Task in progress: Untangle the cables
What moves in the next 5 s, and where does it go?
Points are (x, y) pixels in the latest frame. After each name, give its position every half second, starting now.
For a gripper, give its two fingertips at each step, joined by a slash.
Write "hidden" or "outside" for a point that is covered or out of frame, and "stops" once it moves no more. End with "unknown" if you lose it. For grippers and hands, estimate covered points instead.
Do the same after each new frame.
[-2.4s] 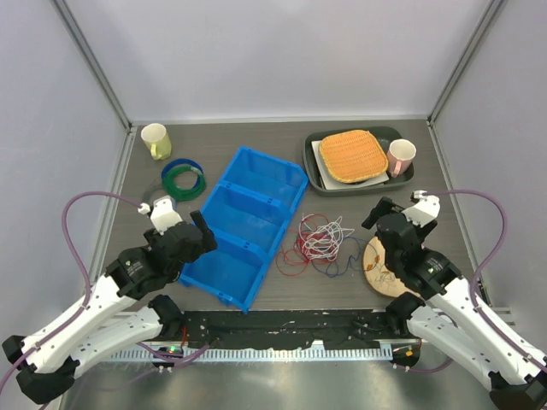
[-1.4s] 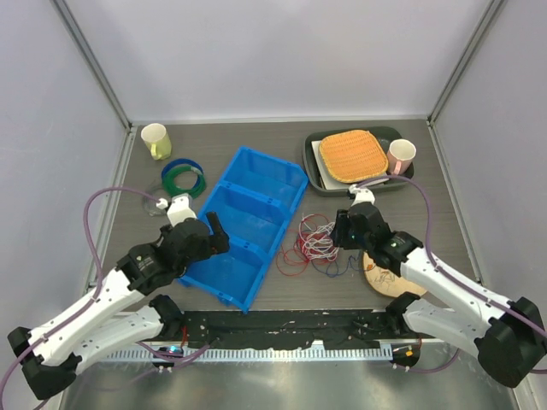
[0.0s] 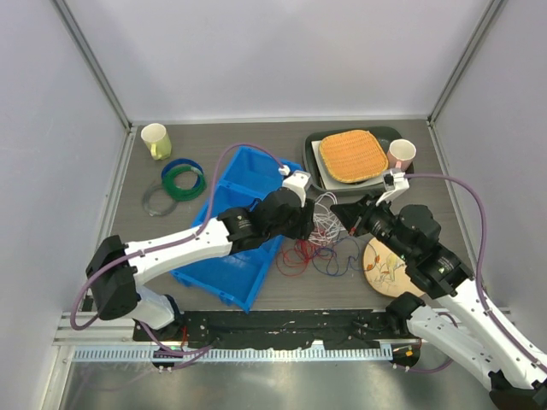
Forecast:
white cable: (324, 221) (308, 224) (292, 228) (295, 234) (293, 222) (293, 215) (289, 214) (301, 211) (272, 217) (231, 198) (219, 192)
white cable: (326, 228) (331, 231) (337, 236) (341, 249) (337, 251) (338, 246) (339, 244) (350, 240) (349, 249) stops
red cable: (308, 248) (301, 245) (292, 243) (294, 241) (291, 242) (292, 242) (302, 237) (331, 229) (330, 237) (319, 236) (309, 233)
red cable: (299, 255) (298, 255) (297, 255) (296, 255) (292, 258) (292, 258) (298, 255) (314, 244) (314, 246) (309, 247) (308, 245)
robot's left gripper: (300, 221)/(313, 226) (287, 211)/(287, 211) (231, 211)/(231, 210) (248, 202)/(249, 202) (271, 189)/(271, 189) (268, 191)/(269, 191) (232, 191)/(233, 191) (223, 200)/(223, 200) (193, 190)/(194, 189) (148, 163)/(149, 162) (130, 139)/(131, 139)
robot's right gripper: (332, 206)/(333, 206) (360, 206)/(361, 206) (401, 223)/(401, 223) (359, 216)/(379, 219) (299, 255)/(316, 241) (284, 241)/(301, 231) (334, 217)/(335, 217) (366, 209)/(367, 209) (365, 235)/(366, 236) (381, 244)/(388, 250) (378, 242)/(391, 250)

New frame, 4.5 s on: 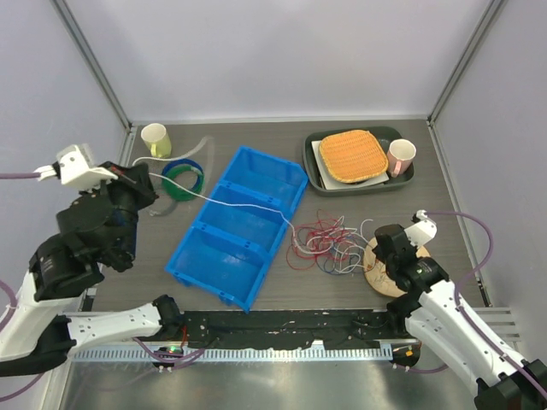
white cable: (231, 198) (219, 192) (239, 205) (233, 206) (241, 203) (260, 193) (255, 208) (272, 205) (305, 226) (320, 249) (319, 258)
red cable: (319, 236) (309, 233) (305, 234) (305, 234) (306, 233) (361, 213) (367, 216) (359, 218) (356, 219) (359, 220) (361, 220)
red cable: (309, 247) (308, 245) (306, 247) (306, 248) (306, 248) (363, 221) (369, 224) (362, 225) stops
dark blue cable: (340, 255) (340, 255) (340, 255) (340, 255) (340, 255) (348, 245) (357, 235) (354, 239) stops
robot's left gripper: (147, 162)/(148, 162) (130, 139)/(131, 138) (171, 146)/(172, 146) (173, 154)/(174, 154) (179, 154)/(179, 154) (171, 148)/(171, 148) (136, 148)/(137, 147) (170, 123)/(171, 123) (286, 187)/(287, 187) (303, 231)/(303, 231) (307, 239)/(321, 251)
robot's right gripper: (381, 244)/(388, 250) (378, 242)/(391, 250) (319, 234)/(335, 229) (297, 224)/(315, 216) (311, 223)/(312, 222) (394, 214)/(395, 214) (402, 225)/(403, 225) (370, 219)/(371, 220) (371, 220)/(371, 220) (376, 224)/(377, 225) (376, 225)/(377, 225)

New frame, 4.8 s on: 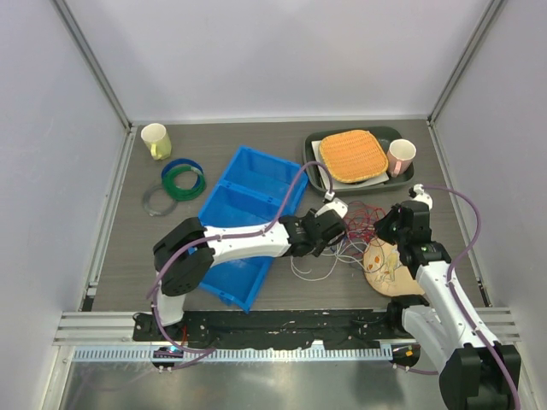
white cable: (319, 257) (319, 259) (320, 261) (323, 265) (288, 239) (266, 212) (246, 210) (230, 241) (227, 265) stops
robot's left gripper: (306, 236)/(317, 244) (312, 247)/(326, 262) (323, 248)/(335, 261) (329, 253)/(329, 253) (288, 222)/(289, 223) (254, 188)/(255, 188) (237, 168)/(237, 168) (212, 215)/(212, 215) (207, 247)/(219, 245) (213, 239)/(247, 238) (269, 239)/(299, 251)
robot's right gripper: (377, 225)/(377, 225) (376, 225)/(377, 225) (376, 225)/(377, 225) (378, 225)/(378, 226) (393, 232)/(394, 232) (384, 227)/(386, 228) (364, 218)/(388, 230) (363, 218)/(386, 230) (361, 217)/(384, 229) (357, 218)/(377, 227) (352, 225)/(373, 232)

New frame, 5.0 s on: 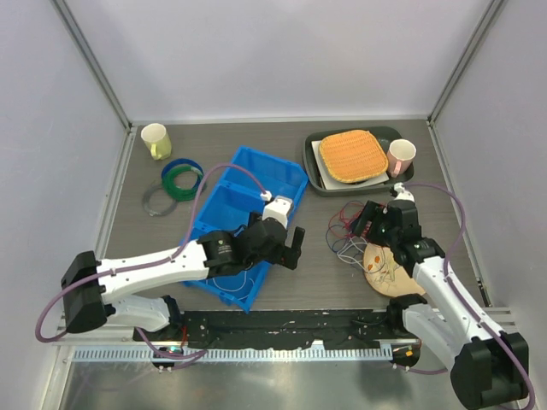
red cable: (350, 220) (352, 218) (340, 218) (314, 223) (323, 218) (322, 222) (323, 222) (286, 209) (248, 195) (216, 190) (200, 188)
red cable: (353, 227) (353, 226) (342, 228) (317, 235) (319, 236) (318, 240) stops
dark blue cable: (351, 240) (351, 239) (346, 240) (339, 242) stops
robot's left gripper: (270, 240)/(299, 251) (267, 247)/(295, 259) (258, 244)/(286, 256) (260, 243)/(287, 256) (288, 229)/(314, 248) (304, 200)/(332, 220) (318, 201)/(320, 201) (289, 188)/(289, 189) (254, 178)/(255, 178) (204, 164)/(205, 164) (173, 164)/(174, 164)
robot's right gripper: (352, 225)/(373, 232) (357, 231)/(362, 233) (346, 210)/(347, 210) (331, 183)/(331, 183) (341, 180)/(342, 180) (338, 185)/(339, 184) (338, 185)/(339, 185) (343, 171)/(362, 171) (307, 236)/(323, 222) (292, 249)/(306, 232) (317, 218)/(318, 218)

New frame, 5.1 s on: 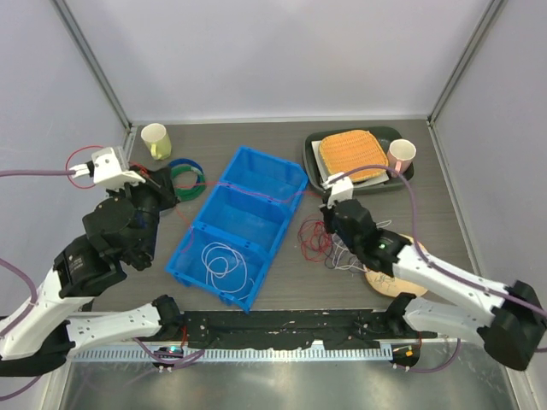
red cable: (197, 187) (250, 193) (251, 201) (252, 215) (255, 223) (259, 225) (257, 226) (253, 228) stops
robot's left gripper: (170, 166)/(171, 165) (242, 191)/(242, 192) (234, 178)/(234, 178) (229, 193)/(229, 193) (224, 201)/(225, 200) (228, 201)/(228, 200) (226, 206)/(236, 199) (217, 207)/(245, 191) (209, 216)/(239, 203) (207, 228)/(237, 218) (213, 229)/(243, 220)
robot's right gripper: (324, 208)/(325, 207) (319, 177)/(319, 176) (275, 191)/(276, 191) (271, 217)/(271, 217) (270, 224)/(283, 219) (304, 225)/(323, 222) (317, 227)/(337, 227) (318, 230)/(338, 229) (311, 235)/(332, 233) (297, 227)/(312, 226) (303, 218)/(303, 218)

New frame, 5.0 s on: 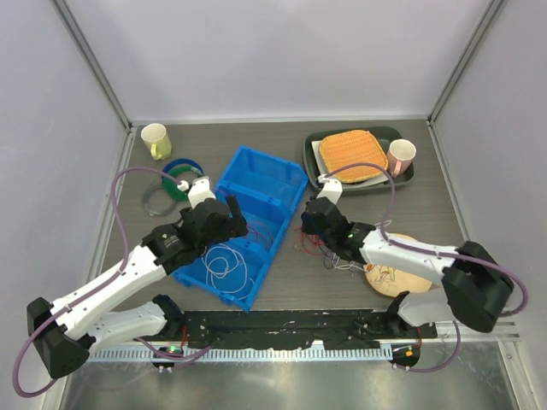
red cable: (251, 230) (248, 227) (241, 221) (240, 220) (240, 220) (240, 220) (240, 220) (240, 221) (244, 223) stops
red cable: (314, 237) (312, 231) (314, 229) (314, 228) (307, 230) (294, 235) (290, 237) (287, 236) (279, 235) (276, 243) (273, 243)
dark blue cable: (340, 245) (339, 244) (338, 241) (339, 240) (338, 243) (336, 245) (334, 245) (329, 243) (342, 237) (341, 238) (334, 236)
robot's left gripper: (214, 229)/(244, 221) (250, 227)/(276, 230) (297, 217)/(324, 228) (311, 207)/(323, 211) (306, 210)/(306, 210) (284, 214)/(285, 214) (282, 216)/(283, 216) (273, 214)/(274, 214) (224, 217)/(224, 217) (204, 214)/(205, 214) (227, 201)/(228, 201)
robot's right gripper: (304, 216)/(304, 216) (315, 198)/(315, 198) (314, 185)/(314, 185) (321, 181)/(321, 181) (320, 194)/(335, 194) (305, 244)/(321, 234) (299, 249)/(314, 236) (302, 239)/(303, 238) (385, 191)/(385, 191) (407, 193)/(408, 193) (303, 237)/(321, 226)

